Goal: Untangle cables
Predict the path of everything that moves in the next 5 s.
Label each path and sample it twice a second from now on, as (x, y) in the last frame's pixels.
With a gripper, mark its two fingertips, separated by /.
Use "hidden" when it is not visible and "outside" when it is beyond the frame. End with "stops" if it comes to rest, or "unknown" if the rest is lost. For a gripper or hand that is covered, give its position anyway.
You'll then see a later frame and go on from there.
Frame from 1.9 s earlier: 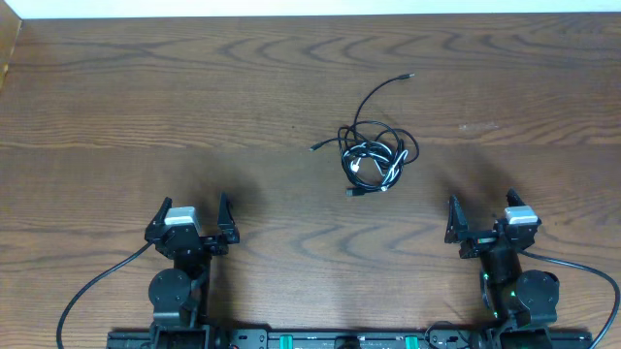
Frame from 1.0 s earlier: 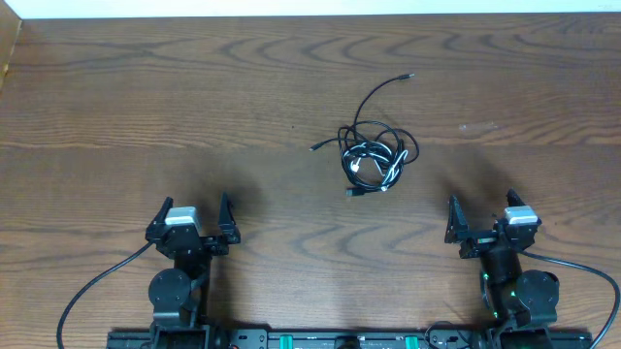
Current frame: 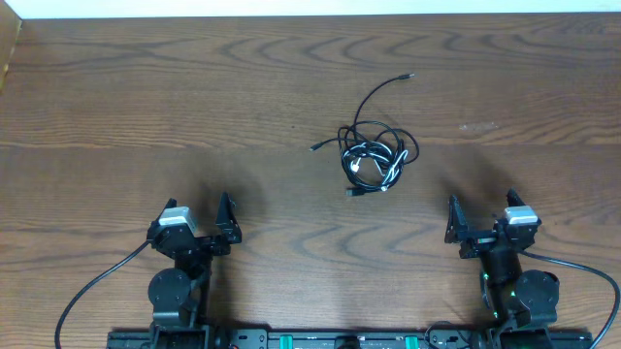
robot's left gripper: (177, 199)/(225, 194) (176, 199)/(225, 194) (173, 200)/(223, 194) (174, 201)/(223, 195) (172, 200)/(222, 193) (175, 201)/(224, 193) (170, 199)/(222, 192) (215, 182)/(261, 187) (236, 180)/(274, 174) (270, 169)/(311, 164) (280, 171)/(320, 165)

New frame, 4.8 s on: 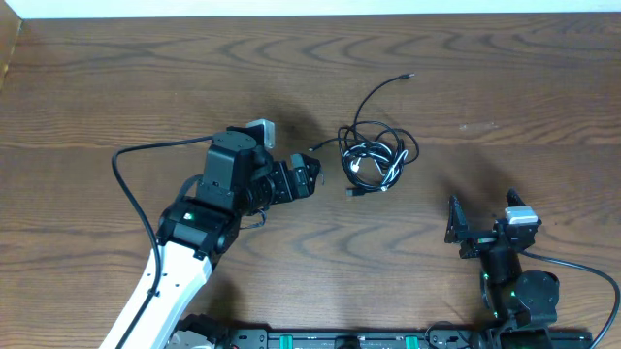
robot's left gripper: (279, 171)/(319, 165) (280, 172)/(320, 165) (279, 173)/(320, 166) (285, 165)/(325, 157) (290, 152)/(329, 145) (316, 171)/(357, 169) (328, 154)/(367, 152) (347, 152)/(363, 152) (351, 149)/(353, 149) (342, 153)/(343, 153) (349, 157)/(350, 158)

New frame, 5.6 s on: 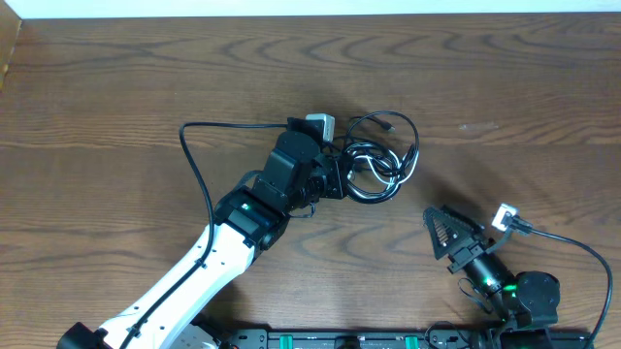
black cable: (376, 160) (379, 164) (383, 168) (398, 173) (407, 174) (406, 171) (415, 171) (415, 177) (381, 182) (370, 186) (387, 191)
white cable: (379, 171) (383, 174) (387, 178) (396, 186) (401, 189) (400, 188) (413, 186) (413, 186) (368, 192) (352, 193) (370, 192)
robot's left gripper: (351, 159)/(352, 159) (351, 159)/(352, 159) (360, 164)/(362, 165) (380, 169)/(381, 169) (389, 172)/(391, 173) (400, 152)/(401, 153) (398, 158)/(399, 158) (392, 170)/(393, 171) (359, 179)/(361, 180) (371, 163)/(372, 164) (384, 162)/(386, 163)
robot's right gripper: (428, 211)/(441, 209) (438, 220)/(464, 219) (417, 203)/(451, 203) (419, 196)/(457, 197) (412, 185)/(444, 191) (410, 182)/(435, 186) (445, 173)/(453, 175) (482, 163)/(490, 165) (499, 158)/(510, 163) (428, 167)/(453, 180) (425, 172)/(432, 194)

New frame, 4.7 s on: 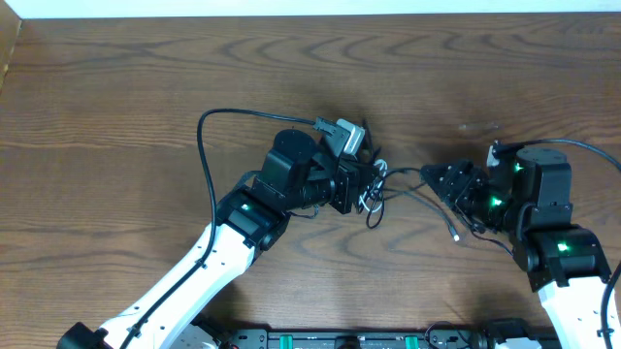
black cable: (382, 188) (390, 194) (392, 197) (397, 190) (406, 180) (408, 167) (387, 176) (372, 182) (365, 179) (363, 176) (363, 167)
white cable: (367, 189) (373, 195) (372, 200) (379, 191) (391, 177) (396, 164) (382, 182) (361, 190) (354, 186) (353, 182) (361, 177)
robot's left gripper: (377, 170)/(379, 171) (386, 162)/(387, 163) (396, 181)/(397, 182) (398, 175)/(399, 176) (383, 192)/(384, 193) (365, 185)/(366, 186) (357, 188)/(358, 189) (336, 183)/(338, 183) (316, 170)/(317, 170) (316, 167)/(318, 167) (322, 171)/(323, 170)
robot's right gripper: (424, 170)/(440, 192) (423, 172)/(430, 195) (420, 153)/(424, 174) (415, 163)/(416, 165) (432, 119)/(436, 123) (429, 103)/(431, 105) (453, 100)/(454, 101) (540, 99)/(541, 100) (545, 111)/(547, 113) (459, 174)/(466, 182) (405, 185)/(420, 193)

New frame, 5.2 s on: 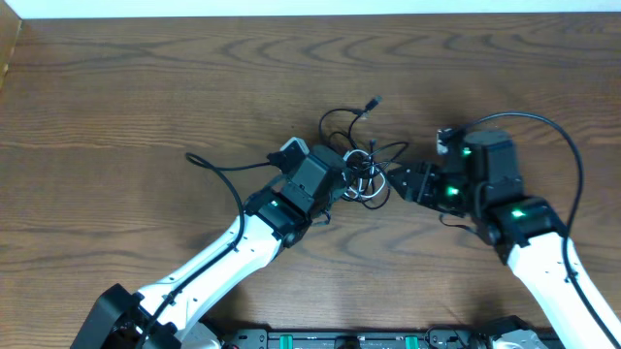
black cable: (363, 163) (362, 165) (368, 165) (385, 164) (411, 161) (416, 170) (414, 182) stops
white cable: (364, 174) (367, 179) (365, 176) (357, 170) (366, 169) (383, 171) (400, 176) (409, 178) (407, 175) stops
robot's left gripper: (331, 177)/(333, 176) (346, 187)/(348, 186) (325, 201)/(326, 200) (293, 208)/(295, 207) (284, 201)/(294, 197) (326, 181)/(362, 169) (342, 159)/(372, 151) (350, 179)/(384, 168) (361, 179)/(362, 179) stops
robot's right gripper: (391, 176)/(408, 183) (365, 157)/(377, 163) (362, 150)/(362, 150) (473, 110)/(473, 110) (534, 108)/(534, 108) (516, 158)/(518, 163) (470, 182)/(493, 201) (440, 185)/(459, 199) (430, 181)/(444, 193) stops

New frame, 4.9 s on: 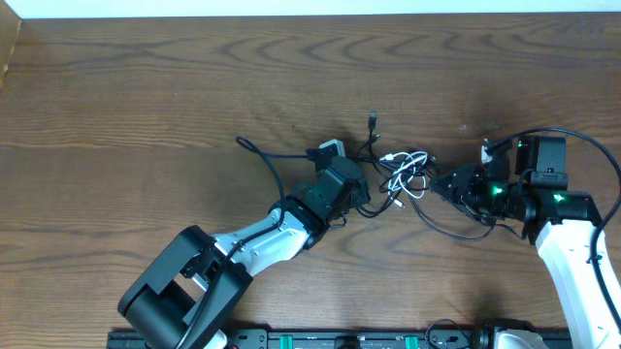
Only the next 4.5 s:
black cable: (409, 185) (412, 188) (412, 189) (414, 191) (412, 186) (408, 176) (421, 192) (422, 184) (407, 179) (395, 191)
white cable: (406, 173) (408, 176) (408, 177) (407, 179) (407, 175) (408, 167) (414, 164) (421, 158) (402, 162) (387, 181)
robot's left gripper: (360, 178)/(361, 178) (358, 181)/(360, 181) (356, 184)/(357, 184) (355, 184)/(357, 185) (355, 184)/(357, 185) (355, 184)/(356, 184) (349, 191)/(351, 191) (351, 183)/(353, 183) (357, 160)/(359, 160) (357, 154)/(360, 155)
robot's right gripper: (432, 183)/(442, 192) (432, 183)/(442, 192) (432, 183)/(442, 192) (435, 168)/(442, 176) (416, 159)/(417, 161) (408, 116)/(408, 116) (450, 113)/(450, 113) (469, 116)/(465, 111) (434, 134)/(429, 129) (413, 147)/(437, 153)

